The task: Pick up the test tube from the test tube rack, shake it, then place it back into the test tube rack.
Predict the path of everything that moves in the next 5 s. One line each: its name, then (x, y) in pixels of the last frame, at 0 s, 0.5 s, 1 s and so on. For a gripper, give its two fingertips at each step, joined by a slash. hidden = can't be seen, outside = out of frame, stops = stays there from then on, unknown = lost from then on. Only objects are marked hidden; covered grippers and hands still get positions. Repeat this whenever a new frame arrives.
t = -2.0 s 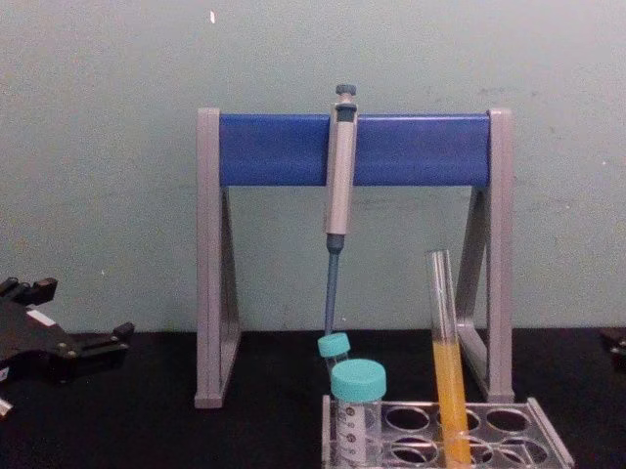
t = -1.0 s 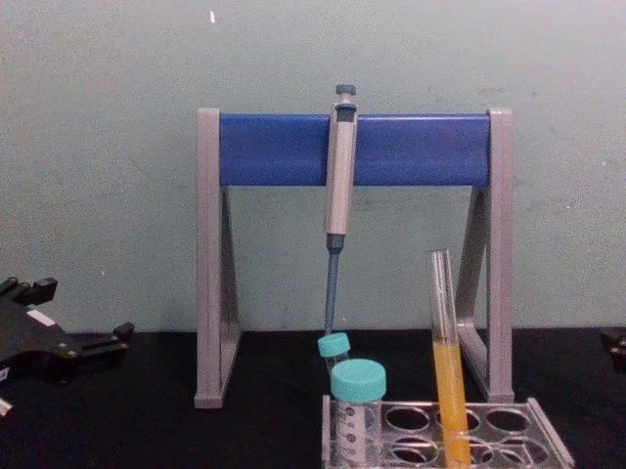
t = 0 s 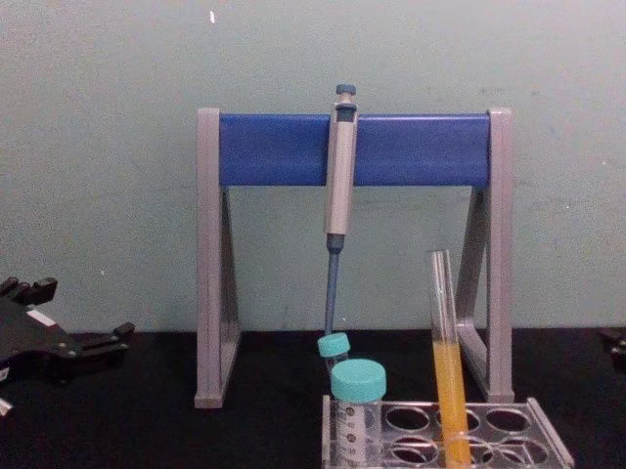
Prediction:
robot's right gripper: (610, 336)/outside (610, 336)/outside (610, 336)/outside (615, 348)/outside (592, 367)/outside (509, 364)/(574, 328) (451, 350)/(513, 322) (407, 369)/(467, 340) (394, 369)/(454, 337) (395, 367)/(454, 336) (408, 359)/(441, 342)

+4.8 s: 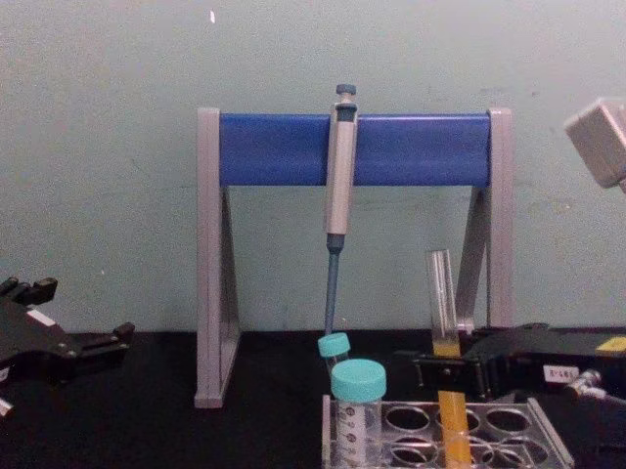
glass test tube with orange liquid: (449, 370) (446, 370) (445, 370) (451, 365) (462, 338) (470, 268) (471, 221) (477, 225) (508, 246) (470, 260) (473, 232)
robot's right gripper: (402, 363)/(447, 340) (419, 355)/(435, 347) (420, 355)/(435, 347) (423, 350)/(437, 342) (437, 322)/(452, 314) (454, 238)/(470, 230) (443, 202)/(460, 195) (449, 206)/(465, 199) (496, 236)/(512, 227) (429, 240)/(444, 232) (454, 212)/(470, 206)

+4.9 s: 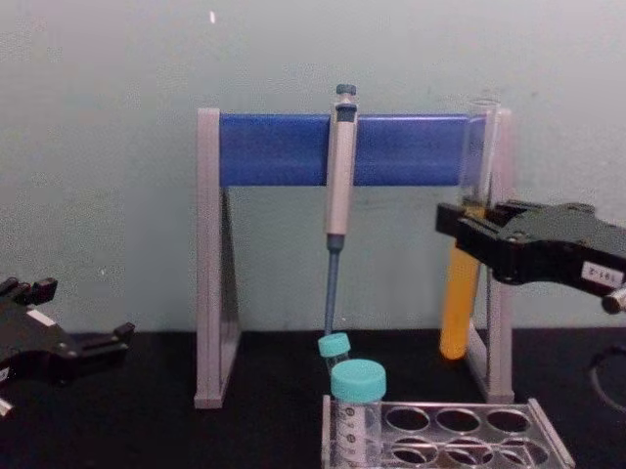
glass test tube with orange liquid: (468, 230) (491, 239) (502, 246) (468, 241) (433, 236) (466, 226) (470, 229) (486, 238) (507, 268) (430, 248) (443, 242)
robot's right gripper: (447, 213)/(463, 207) (461, 215)/(477, 209) (491, 240)/(508, 231) (452, 263)/(468, 255) (409, 219)/(425, 213) (446, 209)/(463, 204) (445, 212)/(462, 206) (470, 220)/(487, 213) (477, 252)/(494, 244) (406, 229)/(423, 223) (435, 217)/(452, 211)

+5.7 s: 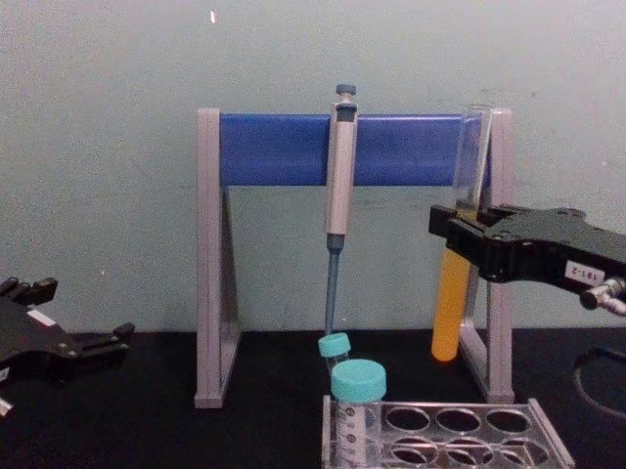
glass test tube with orange liquid: (461, 233) (463, 234) (465, 236) (479, 255) (478, 280) (473, 290) (468, 298) (468, 318) (467, 337) (466, 355) (461, 365)
robot's right gripper: (439, 216)/(455, 211) (439, 219)/(456, 213) (441, 219)/(458, 214) (455, 234)/(471, 227) (454, 265)/(469, 258) (445, 270)/(460, 263) (445, 278)/(460, 271) (444, 300)/(460, 293) (443, 319)/(458, 312) (443, 334)/(458, 327) (439, 347)/(453, 339)

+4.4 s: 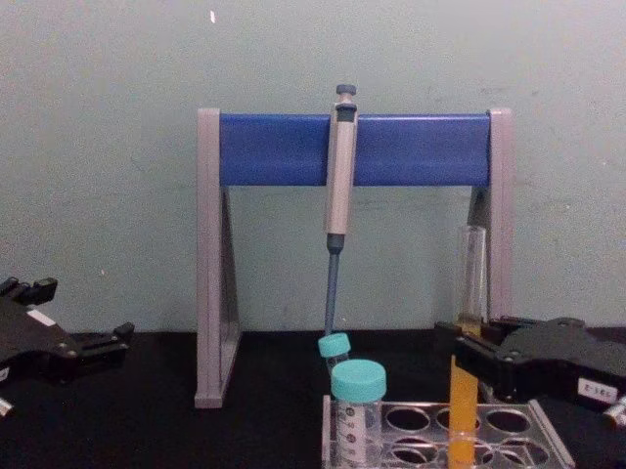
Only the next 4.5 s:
glass test tube with orange liquid: (467, 353) (462, 363) (459, 371) (458, 371) (452, 370) stops
robot's right gripper: (443, 332)/(458, 325) (440, 344)/(455, 337) (435, 353)/(450, 346) (434, 354)/(451, 346) (415, 361)/(464, 337) (410, 365)/(473, 334) (509, 345)/(579, 315) (593, 382)/outside (577, 438)/outside (578, 435)/outside

